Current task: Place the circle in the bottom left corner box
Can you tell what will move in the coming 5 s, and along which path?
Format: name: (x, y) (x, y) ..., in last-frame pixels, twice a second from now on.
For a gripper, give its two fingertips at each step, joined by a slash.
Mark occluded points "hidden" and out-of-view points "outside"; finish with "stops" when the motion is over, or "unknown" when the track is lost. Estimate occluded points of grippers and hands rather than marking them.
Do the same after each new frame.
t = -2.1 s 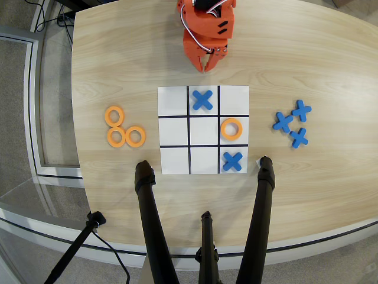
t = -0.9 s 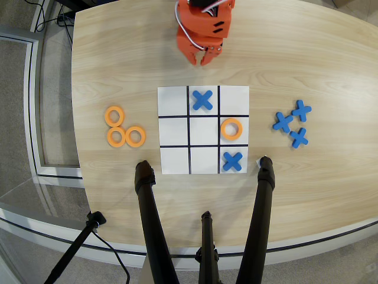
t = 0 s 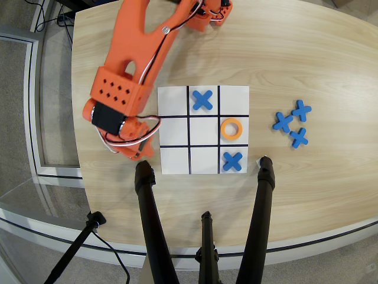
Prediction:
orange ring: hidden hidden hidden hidden hidden (138, 116) (134, 98) (126, 82) (118, 68) (136, 69) (201, 96)
gripper: (135, 148)/(122, 139) (136, 144)/(124, 135) (143, 145)/(131, 137) (145, 143)/(134, 134) (146, 131)/(136, 122) (143, 118)/(134, 107) (143, 96)/(134, 85) (130, 79)/(122, 68) (128, 77)/(127, 75) (139, 77)/(137, 75) (244, 97)/(242, 97)

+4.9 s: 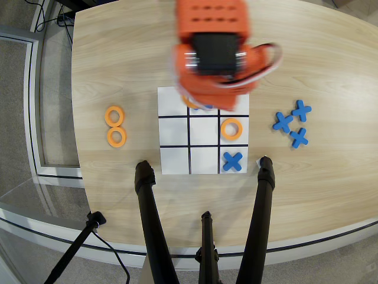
orange ring: (193, 96) (232, 95) (232, 94) (230, 98) (232, 100) stops
gripper: (222, 98)/(219, 97) (263, 94)/(261, 94) (245, 94)/(243, 93) (244, 99)/(242, 98) (246, 100)/(244, 99) (247, 99)/(245, 99) (251, 107)/(242, 106) (225, 86)/(214, 85) (212, 71)/(211, 71) (214, 69)/(214, 69) (155, 49)/(155, 49)

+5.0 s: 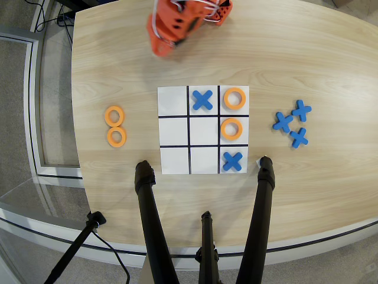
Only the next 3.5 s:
gripper: (155, 49)/(155, 49) (143, 20)/(143, 20) stops

